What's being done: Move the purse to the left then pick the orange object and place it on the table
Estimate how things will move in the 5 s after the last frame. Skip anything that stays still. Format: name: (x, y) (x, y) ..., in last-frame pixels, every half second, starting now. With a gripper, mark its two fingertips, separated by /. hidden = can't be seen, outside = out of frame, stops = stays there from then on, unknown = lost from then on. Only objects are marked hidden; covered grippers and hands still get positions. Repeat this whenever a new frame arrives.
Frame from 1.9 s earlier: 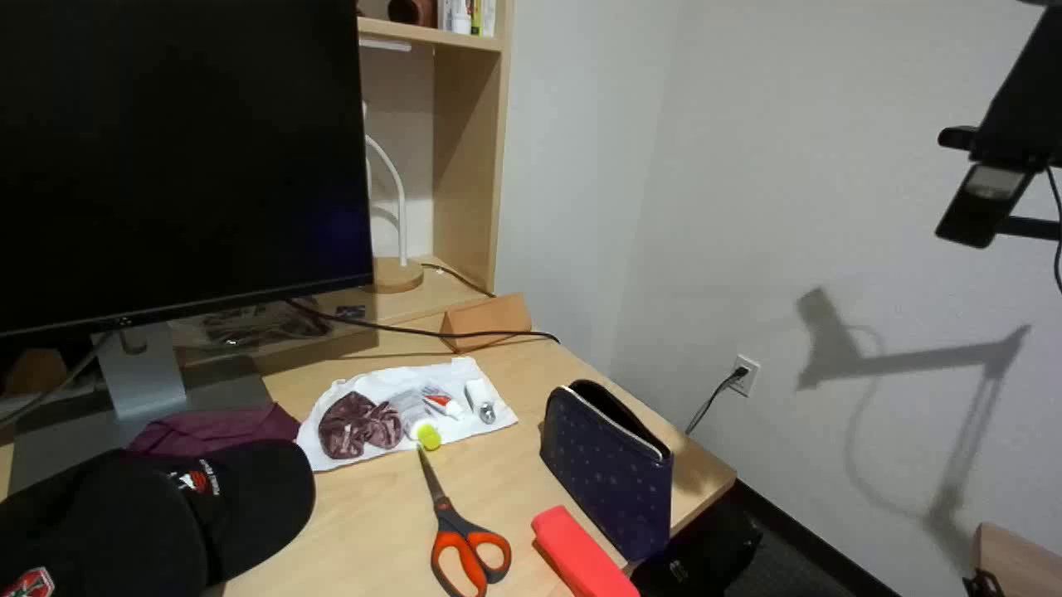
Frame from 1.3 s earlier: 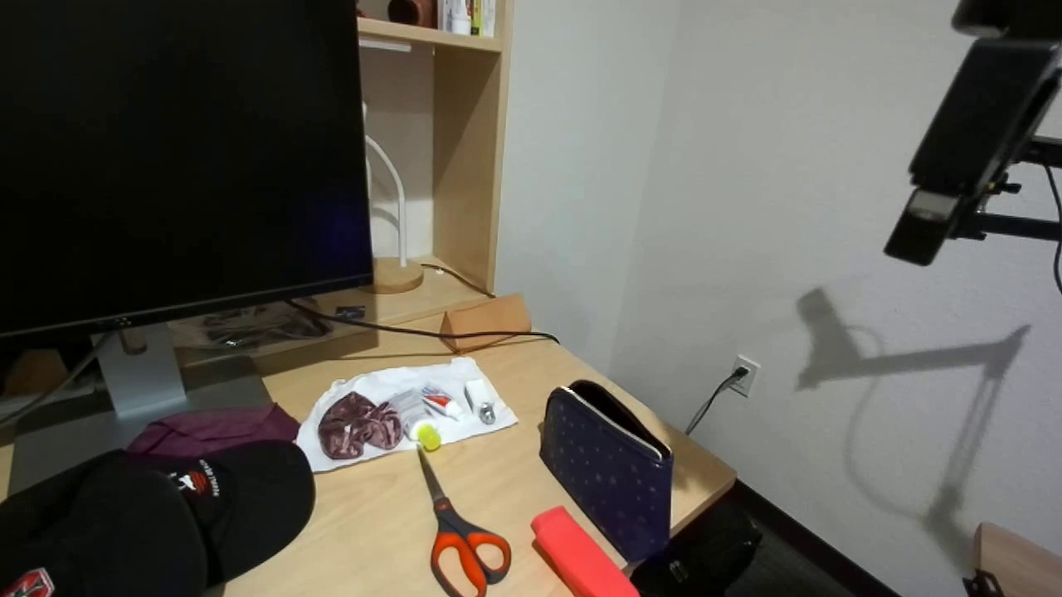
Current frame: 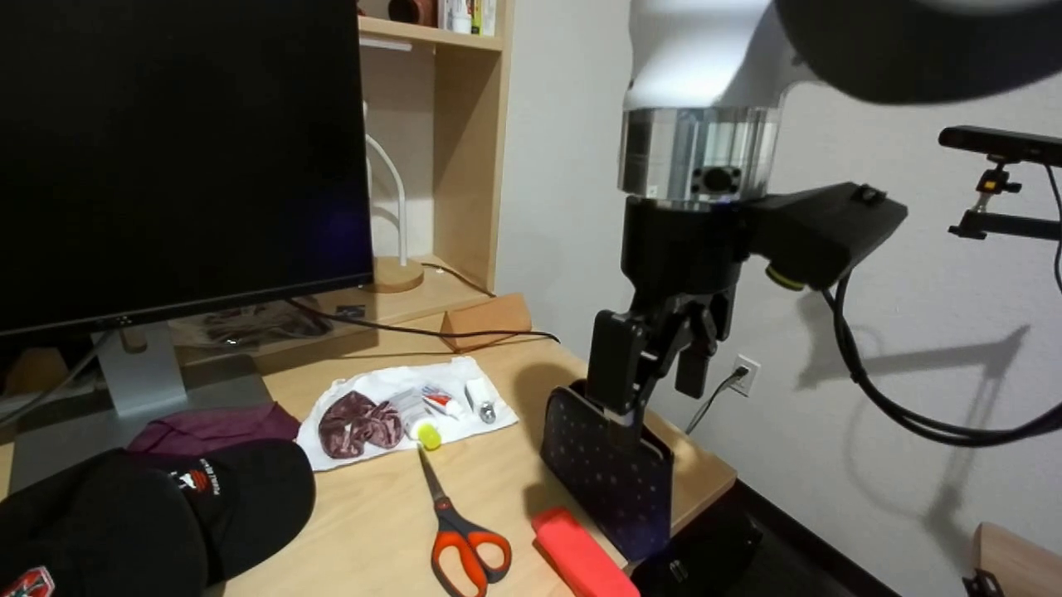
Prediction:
navy star-patterned purse: (607, 469) (607, 469) (607, 469) (607, 469) (607, 469) (607, 469) (604, 472) (604, 474) (594, 444) (519, 416) (472, 433)
gripper: (687, 394)/(627, 443) (670, 405)/(611, 446) (646, 417)/(585, 452) (631, 430)/(569, 464) (622, 428)/(560, 462) (629, 437)/(574, 466) (613, 450)/(589, 464) (608, 453)/(603, 456) (591, 397)/(586, 400) (520, 356)/(515, 361) (444, 382)/(441, 389)

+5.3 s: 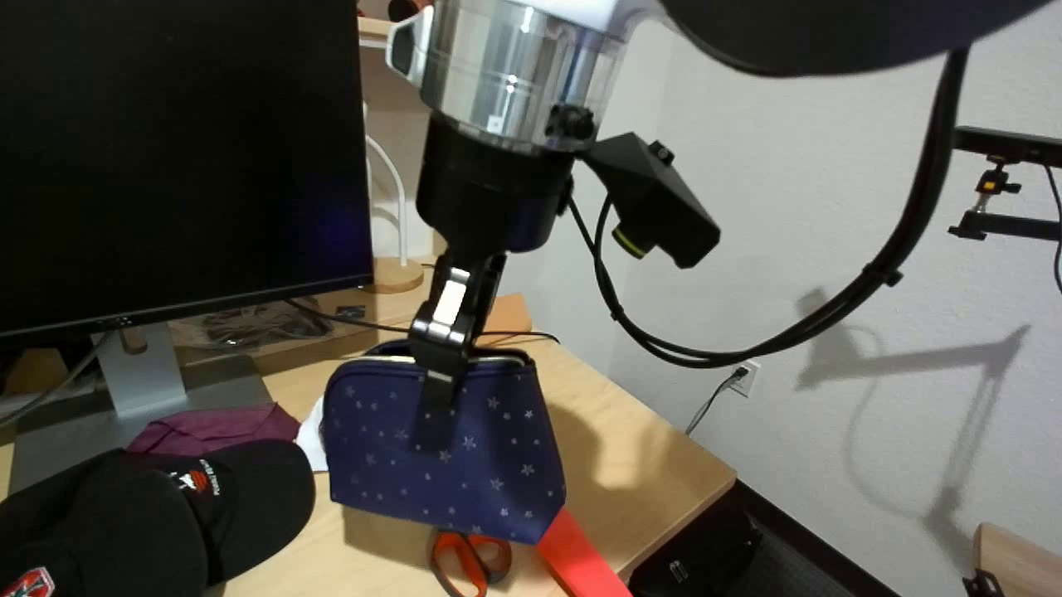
navy star-patterned purse: (441, 446) (313, 475) (194, 559) (192, 585) hidden hidden (229, 590) stops
gripper: (443, 387)/(439, 394) (314, 429)/(312, 438) (197, 537)/(198, 549) (182, 577)/(185, 589) (132, 589)/outside outside (159, 588)/outside (237, 384)/(255, 480) (426, 419)/(428, 528) (603, 500)/outside (615, 501)/outside

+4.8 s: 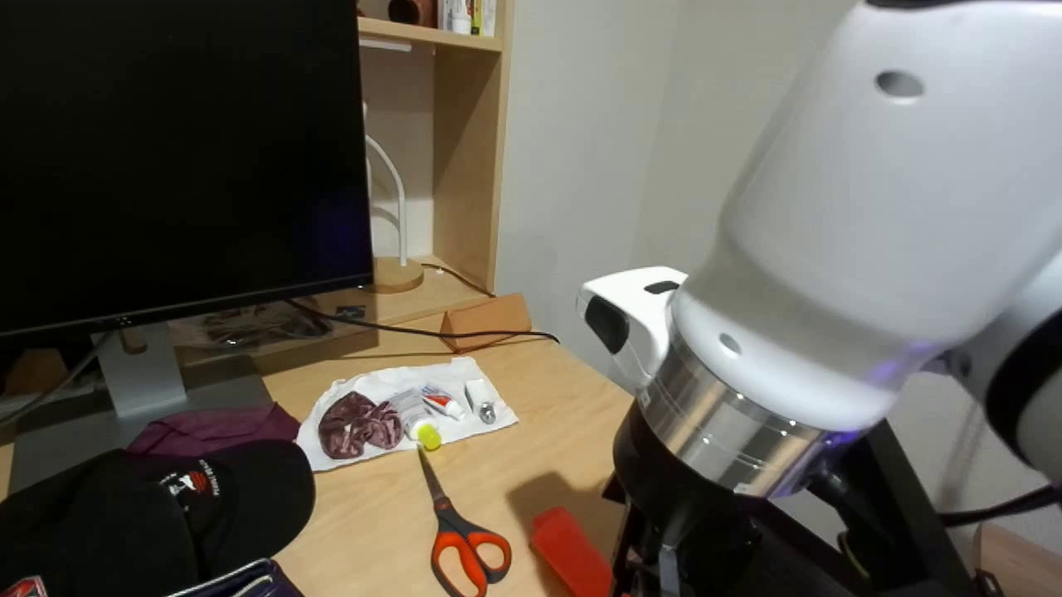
orange oblong case: (584, 562) (584, 562) (584, 562) (584, 562) (584, 562) (584, 562) (584, 562) (581, 547) (589, 505) (628, 463) (664, 451)
gripper: (615, 501)/outside (609, 501)/outside (659, 526)/outside (657, 556)/outside (640, 570)/outside (629, 554)/(557, 595) (599, 562)/(564, 580) (596, 556)/(561, 573) (596, 483)/(563, 496) (640, 432)/(613, 445) (670, 447)/(646, 461)

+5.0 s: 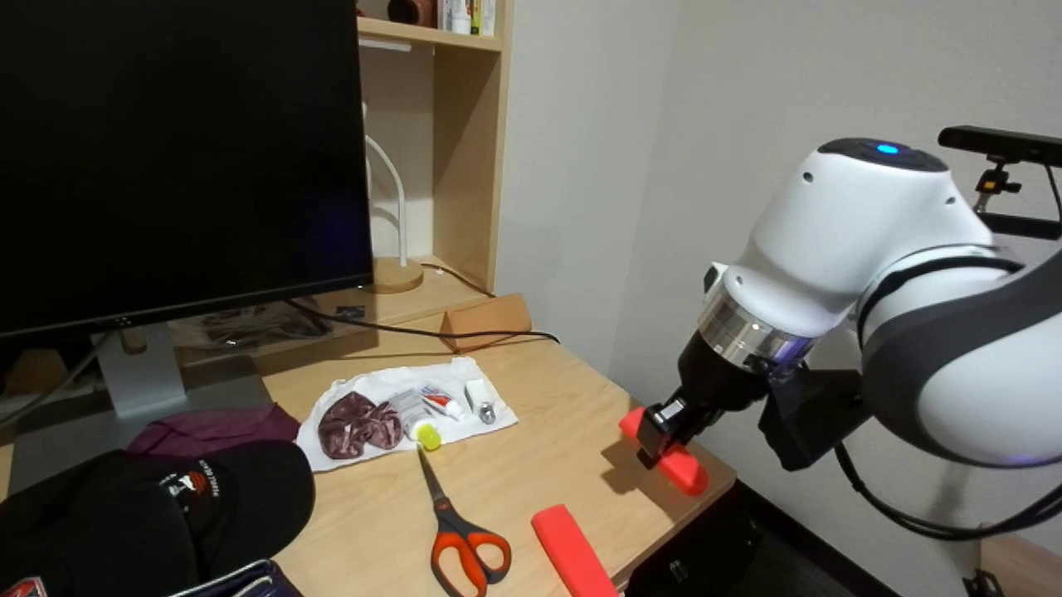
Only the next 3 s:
orange oblong case: (664, 451) (658, 481) (649, 504) (647, 523) stops
gripper: (670, 447)/(646, 461) (666, 476)/(640, 488) (654, 499)/(630, 514) (650, 517)/(626, 536) (667, 498)/(622, 529) (652, 458)/(605, 489) (673, 386)/(635, 430)

